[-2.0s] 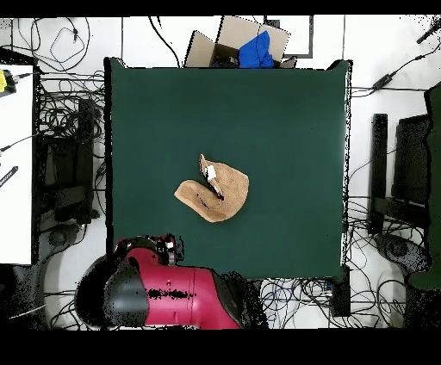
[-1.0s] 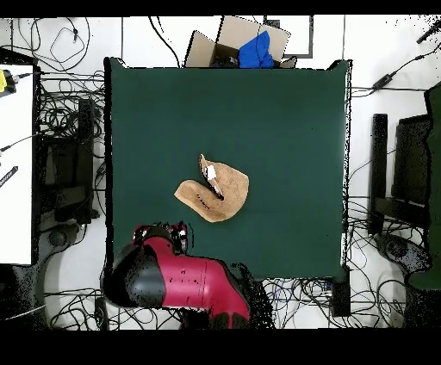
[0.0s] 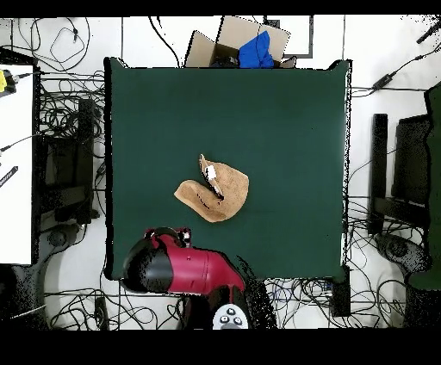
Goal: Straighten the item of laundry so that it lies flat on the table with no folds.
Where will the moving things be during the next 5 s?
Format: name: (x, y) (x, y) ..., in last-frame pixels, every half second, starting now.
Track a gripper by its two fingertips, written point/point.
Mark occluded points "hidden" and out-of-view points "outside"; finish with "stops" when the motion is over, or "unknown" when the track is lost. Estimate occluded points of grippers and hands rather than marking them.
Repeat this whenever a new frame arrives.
gripper: (169, 229)/(183, 228) (171, 234)/(185, 233) (175, 229)/(189, 229) (185, 221)/(199, 221) (186, 215)/(200, 215) (188, 201)/(201, 201) (186, 203)/(200, 203) (188, 196)/(202, 196) (190, 184)/(205, 185) (193, 173)/(208, 173) (199, 172)/(213, 173)

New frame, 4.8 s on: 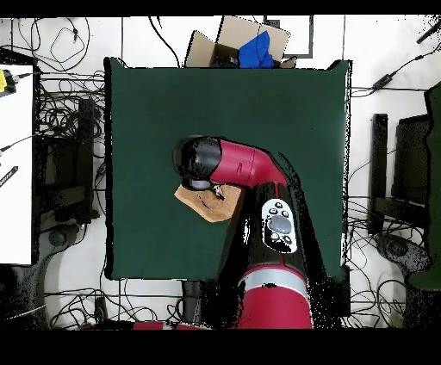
gripper: (195, 171)/(210, 171) (201, 171)/(214, 172) (205, 166)/(218, 167) (209, 171)/(222, 171) (204, 171)/(217, 172) (200, 170)/(213, 170) (200, 172)/(213, 172) (199, 168)/(212, 168) (206, 166)/(206, 166) (205, 170)/(205, 170) (200, 171)/(200, 171)

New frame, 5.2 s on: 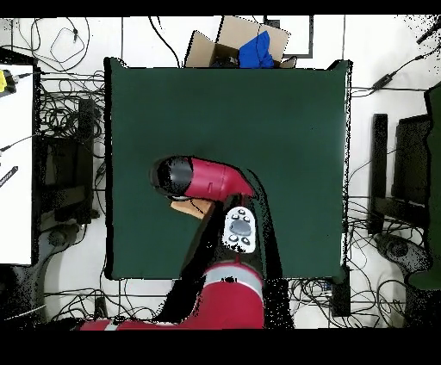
tan towel: (205, 194) (198, 193) (198, 193) (200, 193) (203, 193) (210, 194) (224, 195) (227, 196) (228, 196) stops
gripper: (188, 176)/(188, 176) (178, 181)/(178, 181) (183, 176)/(183, 176) (181, 179)/(181, 179) (182, 188)/(182, 188) (193, 186)/(193, 186) (234, 192)/(234, 192) (245, 198)/(245, 198) (249, 198)/(249, 198) (242, 203)/(242, 203) (248, 194)/(248, 194)

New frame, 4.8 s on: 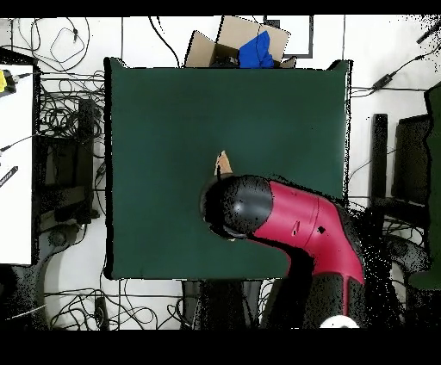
tan towel: (228, 198) (234, 198) (241, 198) (251, 196) (257, 193) (263, 189) (266, 179) (268, 172) (254, 173) (250, 175) (246, 177)
gripper: (242, 201)/(242, 201) (255, 192)/(255, 192) (269, 195)/(269, 195) (284, 190)/(284, 190) (287, 188)/(287, 188) (297, 177)/(297, 177) (291, 162)/(291, 162) (291, 163)/(291, 163) (269, 168)/(269, 168) (260, 176)/(260, 176) (260, 178)/(260, 178)

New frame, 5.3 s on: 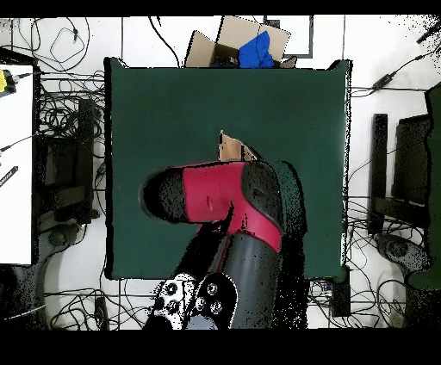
tan towel: (243, 179) (243, 182) (242, 184) (237, 186) (235, 187) (235, 189) (233, 192) (230, 194) (227, 195) (223, 196) (220, 197)
gripper: (263, 184)/(263, 184) (269, 191)/(269, 191) (254, 192)/(254, 192) (239, 187)/(239, 187) (236, 191)/(236, 191) (236, 193)/(236, 193) (222, 193)/(222, 193) (207, 194)/(207, 194) (199, 194)/(199, 194) (191, 197)/(191, 197) (184, 200)/(184, 200)

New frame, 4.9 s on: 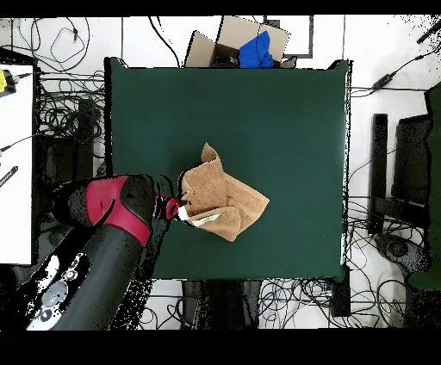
tan towel: (220, 197) (219, 198) (217, 198) (211, 198) (206, 198) stops
gripper: (184, 200)/(184, 200) (182, 202)/(182, 202) (183, 203)/(183, 203) (165, 203)/(176, 209) (163, 203)/(173, 211) (163, 203)/(173, 211) (179, 199)/(189, 207) (197, 193)/(207, 203) (194, 195)/(205, 204) (189, 194)/(201, 201) (167, 199)/(180, 205)

